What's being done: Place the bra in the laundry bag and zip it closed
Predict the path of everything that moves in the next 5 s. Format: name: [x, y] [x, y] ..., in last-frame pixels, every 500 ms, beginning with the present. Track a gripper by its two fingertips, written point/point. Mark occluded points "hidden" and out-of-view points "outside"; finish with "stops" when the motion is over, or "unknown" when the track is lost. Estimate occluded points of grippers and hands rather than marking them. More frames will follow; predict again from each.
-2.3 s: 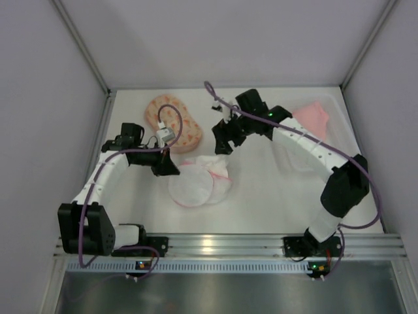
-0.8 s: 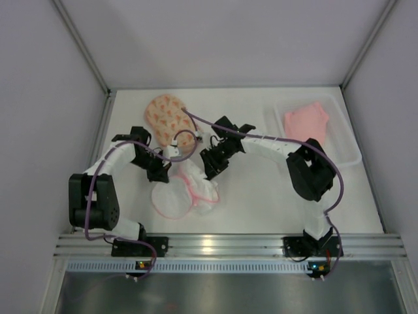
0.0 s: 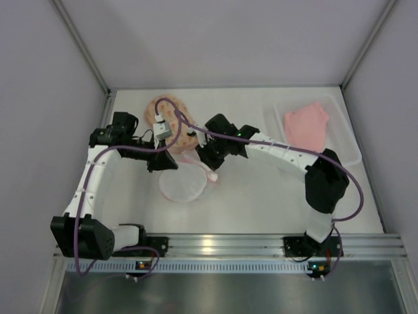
white mesh laundry bag with pink zipper: [187, 179] [189, 185] [197, 179] [204, 181] [201, 190] [199, 190] [197, 189] [195, 189] [193, 186] [189, 178] [190, 167]
white bra: [203, 173] [201, 179] [216, 171] [223, 169] [213, 169] [211, 170] [213, 172] [215, 175] [214, 174] [210, 173] [207, 166]
robot's left gripper: [178, 166]/[178, 166] [178, 167]/[178, 167] [190, 154]/[190, 154] [182, 184]/[181, 190] [178, 152]/[179, 165] [187, 163]/[193, 170] [189, 158]/[198, 166] [196, 153]/[204, 163] [200, 157]/[202, 161] [207, 157]/[207, 157] [203, 142]/[203, 142]
robot's right gripper: [202, 171]/[202, 171] [194, 177]/[198, 173] [223, 143]/[233, 135] [247, 158]/[253, 157] [222, 170]/[226, 168] [218, 172]/[222, 171] [218, 171]/[221, 169] [228, 160]/[233, 158] [230, 166]/[234, 165] [216, 165]/[219, 165] [204, 159]/[204, 159]

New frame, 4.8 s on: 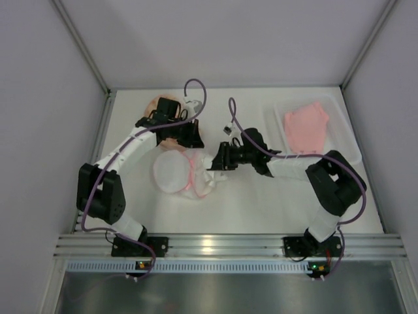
white mesh laundry bag with pink zipper: [186, 173] [193, 164] [198, 163] [199, 164] [200, 166] [200, 167] [200, 167] [202, 160] [208, 161] [213, 177] [216, 176]
white bra: [208, 173] [207, 164] [209, 166] [215, 160] [215, 158] [214, 159] [214, 159] [208, 154] [212, 160] [217, 168] [223, 167]
robot's left gripper: [204, 146]/[204, 146] [203, 141]/[203, 141] [204, 140]/[204, 140] [199, 138]/[199, 138] [197, 140]/[197, 140] [198, 142]/[198, 142] [197, 142]/[197, 142] [194, 139]/[194, 139] [193, 143]/[193, 143] [181, 146]/[191, 148] [162, 179]/[171, 183]
robot's right gripper: [207, 168]/[210, 168] [201, 150]/[201, 150] [201, 158]/[202, 158] [201, 150]/[210, 148] [230, 143]/[233, 141] [225, 147]/[229, 144] [220, 146]/[223, 144] [223, 150]/[223, 150] [227, 154]/[227, 154] [230, 151]/[230, 151] [235, 152]/[235, 152]

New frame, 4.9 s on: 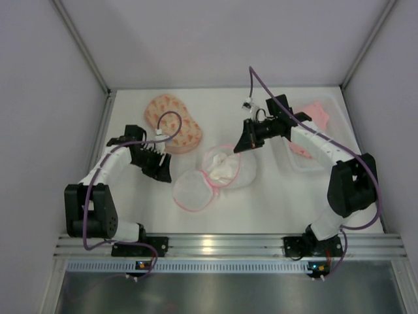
white mesh laundry bag with pink zipper: [216, 176] [217, 176] [218, 177] [218, 171] [211, 156] [217, 169] [219, 174] [218, 176] [217, 178] [220, 176] [222, 174]
white bra: [223, 167] [225, 168] [226, 169] [233, 170] [219, 156] [216, 164] [220, 173] [219, 178] [218, 181] [220, 179] [221, 177]
robot's left gripper: [162, 176]/[171, 181] [177, 168]/[181, 175] [184, 181]/[184, 182] [188, 163]/[188, 163] [184, 133]/[184, 133] [208, 139]/[208, 139] [227, 178]/[231, 180] [207, 188]/[208, 204] [201, 198]/[201, 211] [204, 189]/[205, 195] [193, 174]/[196, 182]
robot's right gripper: [235, 151]/[235, 151] [236, 154]/[236, 154] [236, 154]/[236, 154] [238, 158]/[238, 158] [234, 157]/[234, 157] [215, 168]/[220, 166] [260, 143]/[267, 142] [241, 169]/[243, 169] [220, 186]/[223, 183] [248, 153]/[253, 147] [250, 175]/[255, 170]

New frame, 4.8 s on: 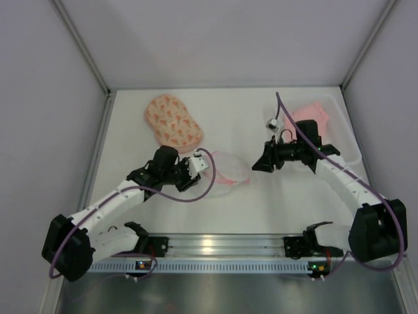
white mesh laundry bag with pink zipper: [223, 173] [219, 174] [217, 174] [216, 174] [216, 174] [215, 175] [214, 182] [221, 188] [227, 189] [228, 190] [224, 190]
white bra: [222, 177] [219, 178] [217, 178] [216, 178] [216, 178] [215, 178] [216, 187] [224, 192] [231, 193] [228, 194] [224, 195]
robot's left gripper: [194, 176]/[197, 183] [197, 171]/[203, 185] [196, 171]/[204, 185] [194, 169]/[203, 183] [192, 169]/[201, 184] [191, 169]/[200, 184] [192, 169]/[199, 181] [203, 166]/[206, 176] [214, 173]/[216, 181] [215, 169]/[217, 174] [216, 168]/[218, 172]
robot's right gripper: [252, 167]/[257, 163] [245, 178]/[248, 166] [237, 187]/[236, 172] [232, 183]/[232, 176] [230, 189]/[231, 167] [229, 182]/[229, 181] [222, 161]/[222, 160] [226, 174]/[225, 173] [228, 166]/[228, 165] [226, 169]/[226, 169] [226, 171]/[226, 170]

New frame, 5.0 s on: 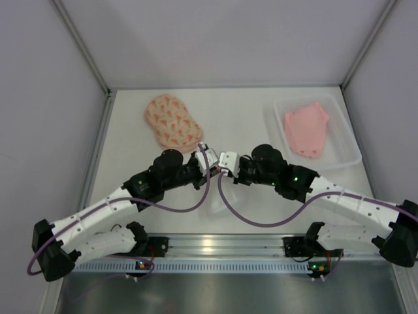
white mesh laundry bag with pink zipper: [223, 190] [226, 189] [220, 187] [217, 187] [214, 188] [215, 187] [215, 183] [205, 176] [202, 175] [205, 178] [208, 182]
white bra: [223, 195] [226, 194] [221, 192] [218, 192] [215, 193] [215, 193] [214, 190] [204, 183] [201, 181] [204, 184] [207, 188]
robot's left gripper: [216, 168]/[218, 171] [215, 169]/[215, 169] [204, 165]/[204, 165] [208, 166]/[208, 166] [210, 169]/[210, 169] [206, 167]/[206, 167] [197, 164]/[197, 164] [198, 158]/[198, 158] stops
robot's right gripper: [226, 171]/[226, 170] [227, 171]/[227, 170] [234, 174]/[234, 173] [223, 176]/[225, 162] [214, 176]/[214, 169] [220, 170]/[220, 170] [232, 184]/[233, 167] [209, 175]/[212, 161] [201, 165]/[202, 161] [200, 167]/[206, 149] [204, 161]/[204, 161]

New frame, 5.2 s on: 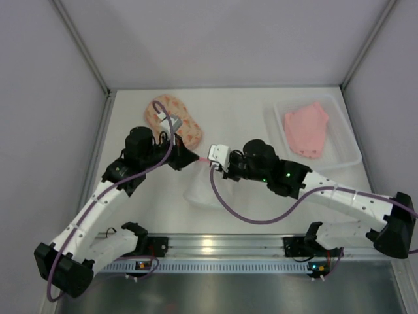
white mesh laundry bag with pink zipper: [209, 183] [204, 177] [208, 179] [205, 183] [212, 185] [216, 186] [218, 189] [219, 192] stops
white bra: [208, 190] [204, 184] [208, 186] [205, 189] [212, 190] [216, 192] [218, 195] [219, 197] stops
robot's left gripper: [198, 156]/[198, 156] [194, 158]/[194, 158] [196, 159]/[196, 159] [198, 161]/[198, 161] [198, 162]/[199, 163] [204, 168]/[208, 174] [205, 168]/[208, 173] [206, 169]/[209, 175] [208, 171]/[211, 177] [212, 170]/[213, 171] [208, 169]/[208, 169]
robot's right gripper: [214, 165]/[214, 165] [223, 176]/[228, 156] [203, 172]/[205, 155] [202, 168]/[202, 167] [209, 166]/[209, 165] [210, 169]/[211, 169] [211, 172]/[211, 172] [212, 174]/[212, 174] stops

